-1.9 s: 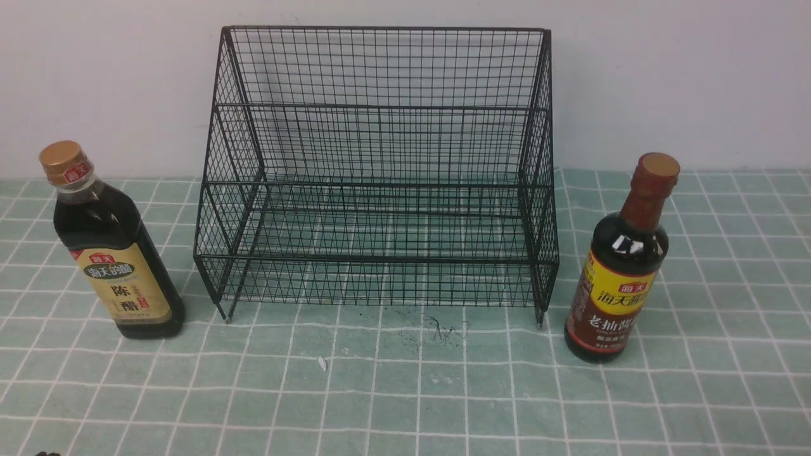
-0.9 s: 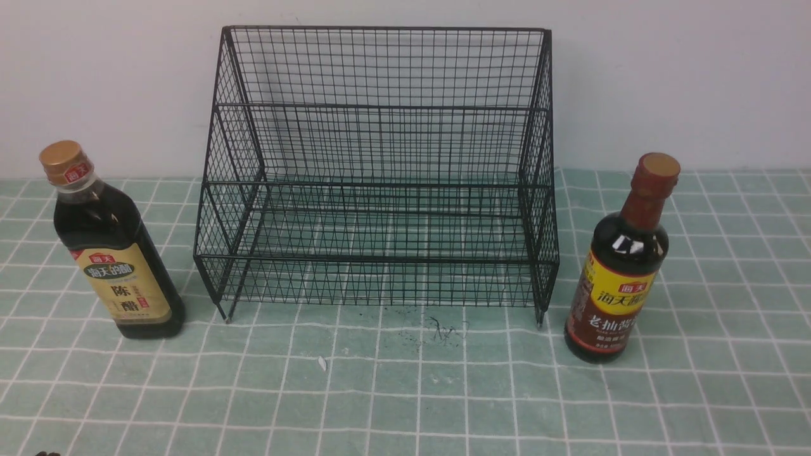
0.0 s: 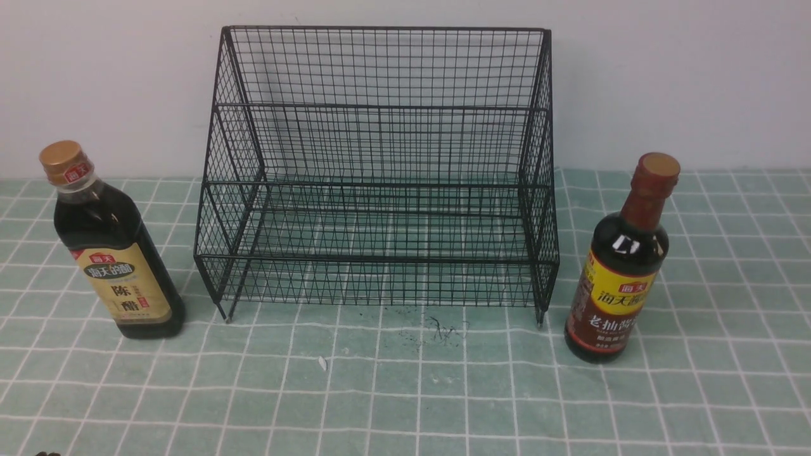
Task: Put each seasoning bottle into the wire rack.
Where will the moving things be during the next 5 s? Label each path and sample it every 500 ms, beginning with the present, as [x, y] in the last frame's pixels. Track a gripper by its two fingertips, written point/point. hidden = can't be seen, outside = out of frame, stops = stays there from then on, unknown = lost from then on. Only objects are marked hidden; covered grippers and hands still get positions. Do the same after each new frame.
soy sauce bottle with red neck: [621, 263] [619, 263] [617, 263] [613, 244] [588, 141] [559, 90] [524, 115] [497, 147] [490, 153] stops
robot's right gripper: outside [666, 178]/[704, 166] [612, 201]/[680, 180] [641, 217]/[675, 205] [677, 45]/[716, 29] outside [501, 5]/outside [488, 75]/[516, 66] [481, 73]/[521, 60] outside outside

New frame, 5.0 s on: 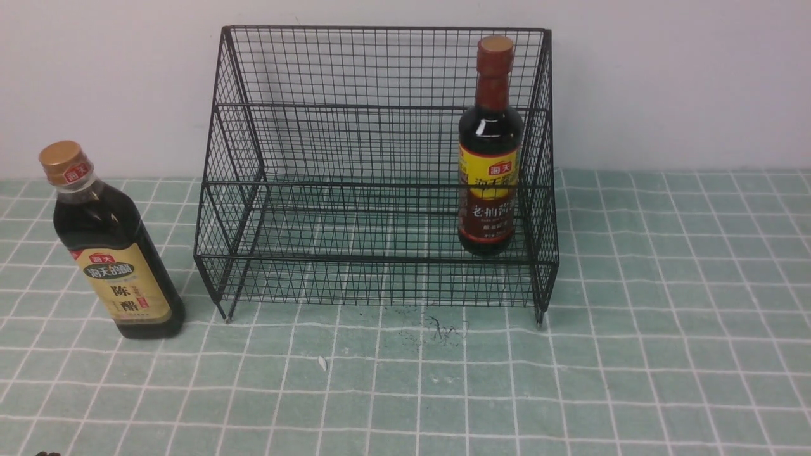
robot's left gripper: outside outside outside outside outside outside outside outside outside outside/[42, 142] [40, 152]/[105, 146]

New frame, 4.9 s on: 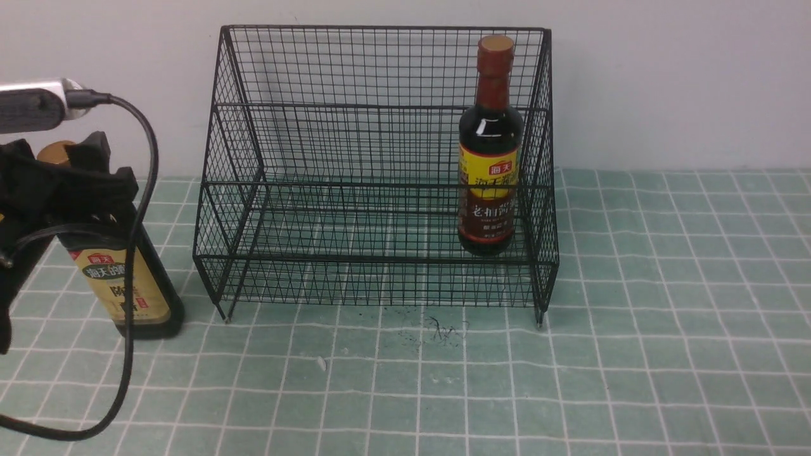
vinegar bottle with gold cap: [113, 248] [112, 187] [112, 127] [112, 66] [233, 51] [252, 108] [267, 139] [273, 142] [279, 144] stops
robot's left gripper: [34, 146]/[100, 140] [53, 155]/[94, 152] outside/[46, 21] outside outside outside [243, 31]/[276, 32] [258, 37]/[293, 42] [226, 1]/[277, 8] outside [373, 26]/[373, 26]

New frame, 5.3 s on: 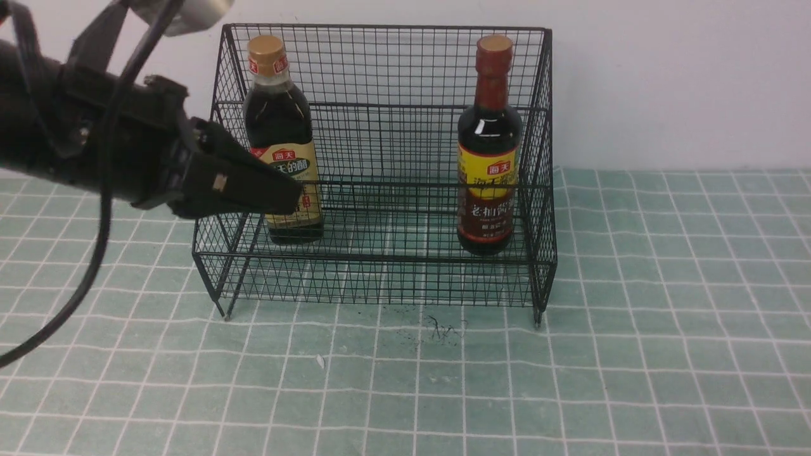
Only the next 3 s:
robot's left gripper: [293, 194]/[293, 194] [93, 100]/[93, 100] outside outside outside stops

